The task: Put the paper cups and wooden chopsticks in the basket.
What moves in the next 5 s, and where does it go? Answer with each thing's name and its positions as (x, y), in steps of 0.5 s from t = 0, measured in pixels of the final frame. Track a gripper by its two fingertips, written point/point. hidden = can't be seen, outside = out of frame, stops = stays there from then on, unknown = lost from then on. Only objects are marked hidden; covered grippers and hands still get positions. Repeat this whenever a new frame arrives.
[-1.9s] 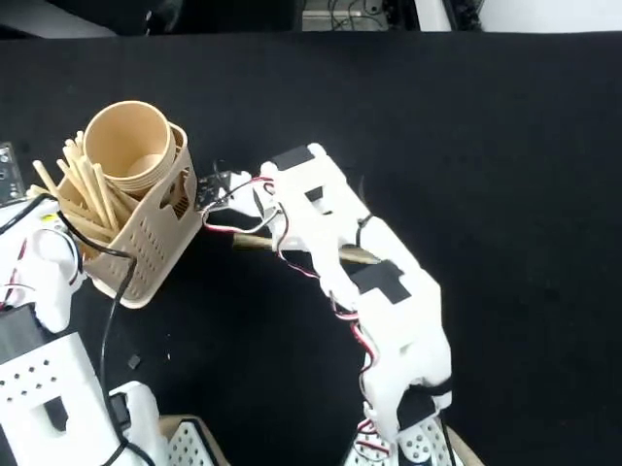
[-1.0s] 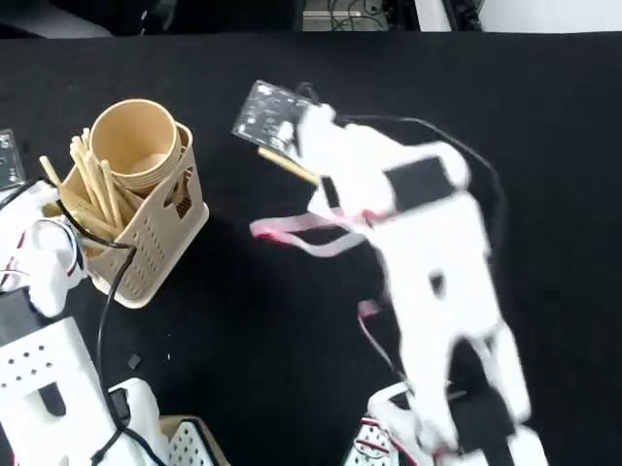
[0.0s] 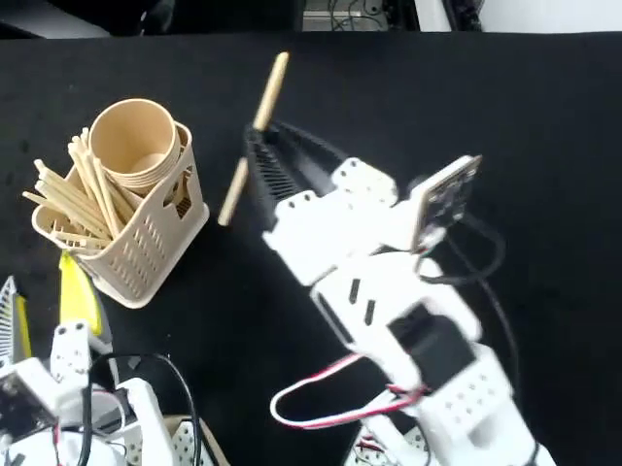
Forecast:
wooden chopstick: (253, 139) (190, 140) (127, 142) (93, 158) (103, 196) stops
left gripper: (65, 252)/(12, 277) (62, 263)/(7, 289) (59, 274)/(3, 301) (63, 275)/(8, 301) (79, 262)/(27, 282) (161, 249)/(116, 251) (182, 275)/(142, 275) (189, 286)/(152, 285) (175, 285)/(151, 286) (162, 286)/(151, 286) (162, 286)/(151, 286)
right gripper: (250, 130)/(269, 122) (183, 130)/(201, 121) (117, 129)/(133, 120) (80, 131)/(95, 119) (87, 135)/(101, 117) (330, 136)/(342, 129) (383, 239)/(393, 235) (382, 265)/(391, 261) (382, 289)/(392, 285) (383, 302)/(393, 298) (383, 302)/(393, 298)

